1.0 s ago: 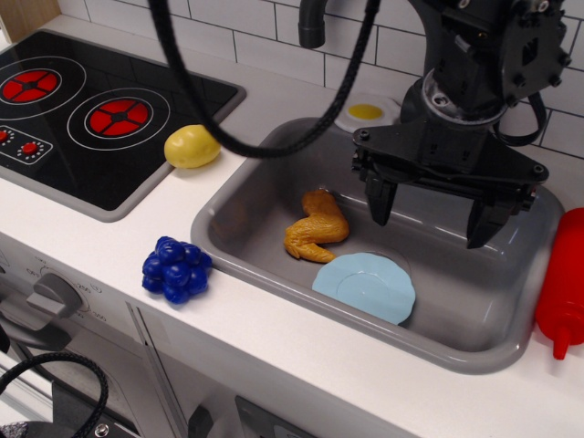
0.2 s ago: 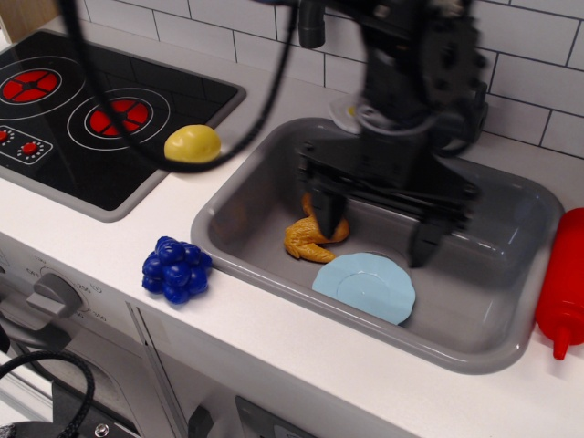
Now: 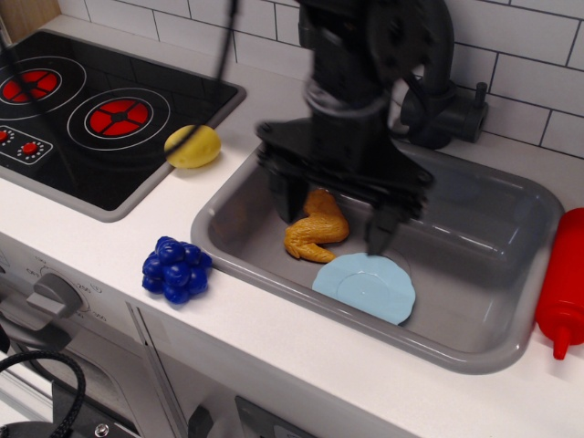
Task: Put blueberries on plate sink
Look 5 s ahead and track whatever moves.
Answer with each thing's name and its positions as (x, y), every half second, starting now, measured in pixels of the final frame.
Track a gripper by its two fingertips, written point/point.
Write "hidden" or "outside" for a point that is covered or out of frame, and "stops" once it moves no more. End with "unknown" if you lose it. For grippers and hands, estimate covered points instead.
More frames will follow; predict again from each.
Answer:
blue toy blueberry cluster: (176, 269) (176, 269) (176, 269) (175, 269) (168, 266) (184, 263) (246, 219) (432, 222) (480, 240) (476, 244) (465, 271)
black robot gripper: (289, 222)/(375, 254) (188, 190)/(267, 222) (121, 222)/(194, 253) (121, 233)/(194, 263) (130, 277)/(199, 306) (148, 276)/(217, 298) (205, 235)/(287, 248) (389, 241)/(472, 247) (442, 259)/(514, 265) (440, 255)/(512, 259) (442, 246)/(515, 247)

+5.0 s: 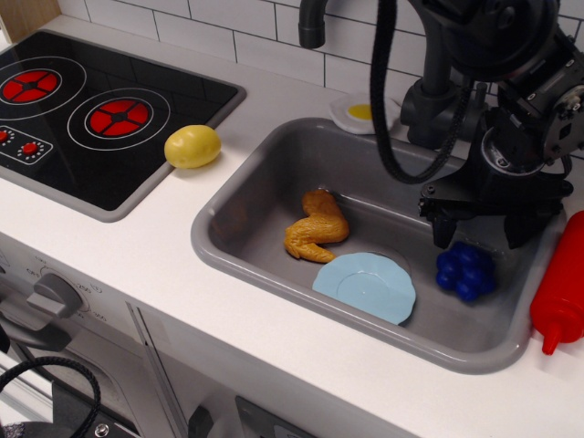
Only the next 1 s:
black robot gripper: (442, 246)/(515, 247) (440, 258)/(519, 260) (457, 234)/(547, 234)

